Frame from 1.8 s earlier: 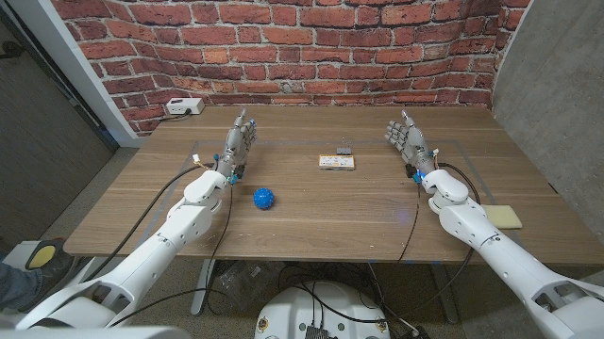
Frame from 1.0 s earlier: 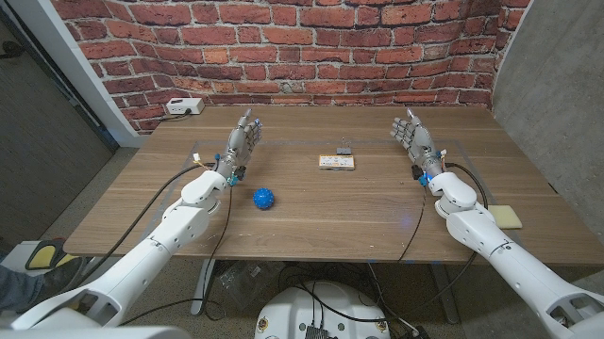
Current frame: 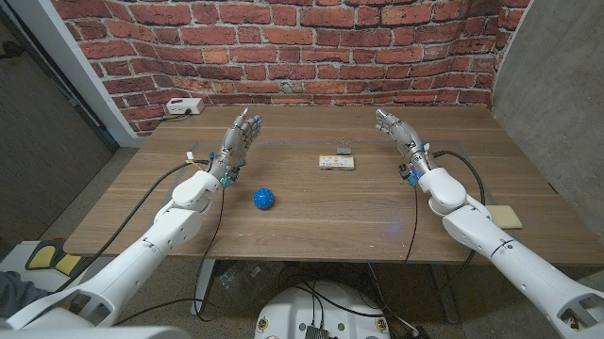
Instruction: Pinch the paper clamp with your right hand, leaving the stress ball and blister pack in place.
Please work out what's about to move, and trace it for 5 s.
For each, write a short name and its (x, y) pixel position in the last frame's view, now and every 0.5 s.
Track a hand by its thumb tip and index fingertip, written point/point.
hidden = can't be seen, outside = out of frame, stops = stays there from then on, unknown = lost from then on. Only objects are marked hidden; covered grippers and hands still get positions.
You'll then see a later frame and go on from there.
left robot hand: (247, 108)/(257, 117) (246, 110)/(256, 118) (245, 112)/(256, 118) (244, 113)/(256, 120) (244, 114)/(256, 121) (244, 115)/(255, 122) (244, 116)/(256, 123) (244, 116)/(255, 123) (243, 116)/(253, 122) stops
right robot hand: (377, 110)/(378, 112) (366, 111)/(372, 106) (355, 112)/(365, 101) (348, 115)/(360, 101) (342, 120)/(356, 102) (337, 125)/(350, 103) (336, 131)/(347, 108) (338, 137)/(346, 112) (341, 141)/(346, 116) (340, 149)/(343, 122) (340, 154)/(343, 126)

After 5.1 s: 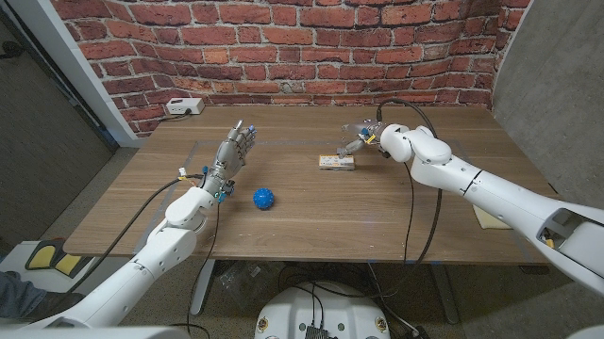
right robot hand: (340, 155)/(343, 127) (341, 156)/(343, 130) (342, 156)/(343, 133) (342, 156)/(343, 136) (342, 156)/(343, 137) (342, 154)/(343, 138) (342, 156)/(343, 140) stops

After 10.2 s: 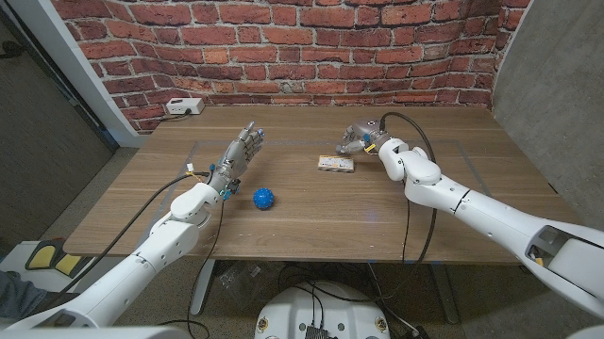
right robot hand: (337, 151)/(342, 145) (338, 151)/(343, 141) (339, 152)/(344, 138) (340, 155)/(344, 143) (341, 157)/(344, 140) (341, 156)/(346, 135) (342, 146)/(349, 127) (345, 129)/(352, 117) (348, 111)/(354, 106) (366, 105)/(363, 106) (383, 100)/(371, 106)

